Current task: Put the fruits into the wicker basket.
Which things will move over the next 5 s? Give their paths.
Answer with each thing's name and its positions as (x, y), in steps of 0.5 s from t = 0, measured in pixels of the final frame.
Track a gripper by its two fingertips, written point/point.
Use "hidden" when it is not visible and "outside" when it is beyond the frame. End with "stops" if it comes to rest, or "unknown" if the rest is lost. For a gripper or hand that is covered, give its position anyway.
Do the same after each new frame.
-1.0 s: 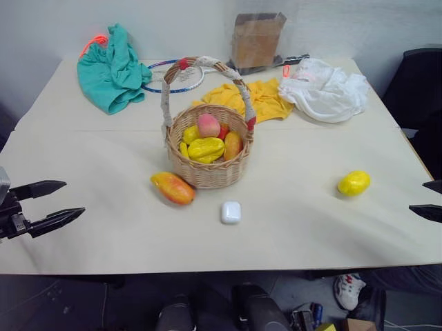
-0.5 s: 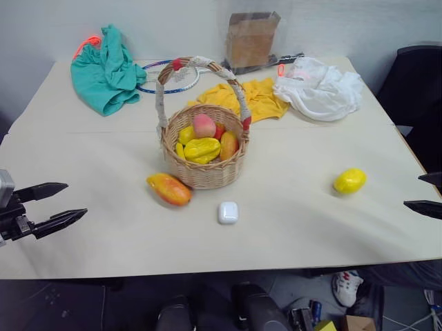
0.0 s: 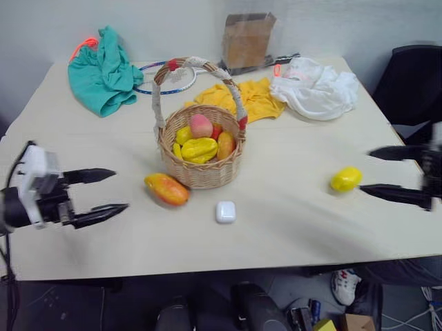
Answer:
white earbud case: (226, 212) (226, 211) (226, 211) (290, 212) (384, 215) (384, 215) (391, 219) (390, 217) (391, 217) (394, 220) (395, 221)
orange-red mango: (167, 189) (167, 188) (168, 188) (170, 188) (169, 189) (169, 189) (174, 188) (176, 188) (178, 200) (195, 136) (201, 138)
yellow lemon: (347, 179) (347, 179) (348, 178) (351, 180) (349, 181) (349, 181) (357, 185) (356, 183) (357, 183) (361, 185) (362, 185)
wicker basket: (201, 137) (202, 136) (202, 135) (205, 135) (204, 137) (204, 137) (211, 135) (210, 133) (212, 132) (218, 132) (219, 132)
left gripper: (117, 173)/(129, 205) (156, 176)/(160, 215) (174, 177)/(173, 219) (189, 174)/(187, 216) (202, 170)/(200, 212) (113, 185)/(117, 226) (126, 176)/(127, 214) (165, 172)/(158, 204) (177, 188)/(173, 214) (190, 131)/(196, 155) (184, 120)/(192, 154)
right gripper: (367, 154)/(358, 187) (283, 175)/(281, 206) (232, 196)/(228, 219) (289, 199)/(275, 216) (387, 201)/(359, 207) (338, 170)/(333, 208) (303, 165)/(305, 208) (294, 171)/(295, 213) (294, 172)/(294, 213) (293, 176)/(293, 217) (301, 163)/(296, 204)

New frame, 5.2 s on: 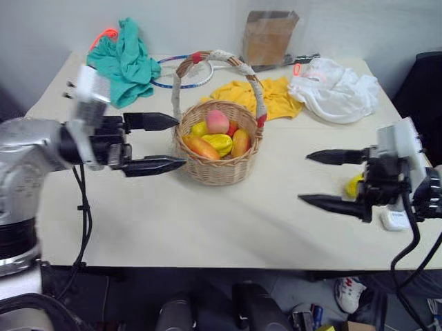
white earbud case: (395, 221) (393, 220) (385, 216) (387, 217) (387, 217) (386, 216) hidden hidden hidden (380, 209) (382, 210)
orange-red mango: (201, 148) (199, 148) (193, 151) (197, 151) (196, 151) (194, 150) (192, 150) (189, 149) (186, 149) (183, 146) (229, 136)
yellow lemon: (363, 185) (361, 185) (352, 182) (353, 182) (348, 177) (326, 162) (242, 139) (219, 133) (196, 128) (178, 122) (231, 114)
wicker basket: (219, 132) (217, 133) (209, 136) (212, 134) (212, 134) (210, 135) (207, 134) (204, 134) (201, 133) (200, 131) (256, 124)
left gripper: (180, 123)/(186, 162) (195, 150)/(188, 198) (205, 145)/(202, 191) (205, 140)/(204, 187) (204, 138)/(204, 184) (197, 135)/(200, 179) (147, 123)/(162, 157) (150, 119)/(165, 154) (153, 116)/(168, 151) (156, 112)/(171, 148) (165, 106)/(179, 143)
right gripper: (305, 157)/(298, 197) (409, 181)/(381, 197) (387, 169)/(360, 177) (359, 171)/(336, 174) (349, 174)/(332, 183) (328, 161)/(313, 170) (244, 140)/(233, 157) (243, 127)/(227, 141) (241, 114)/(221, 126) (240, 104)/(220, 113) (296, 104)/(287, 109)

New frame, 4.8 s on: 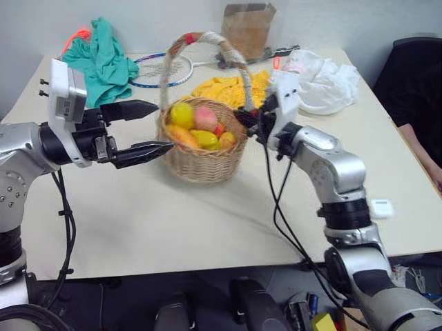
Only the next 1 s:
orange-red mango: (182, 137) (300, 133) (331, 143)
yellow lemon: (182, 116) (304, 112) (338, 123)
wicker basket: (205, 126) (332, 122) (356, 139)
left gripper: (159, 108)/(175, 144) (175, 104)/(186, 141) (187, 105)/(196, 142)
right gripper: (242, 108)/(233, 112) (376, 99)/(367, 103) (396, 134)/(389, 137)

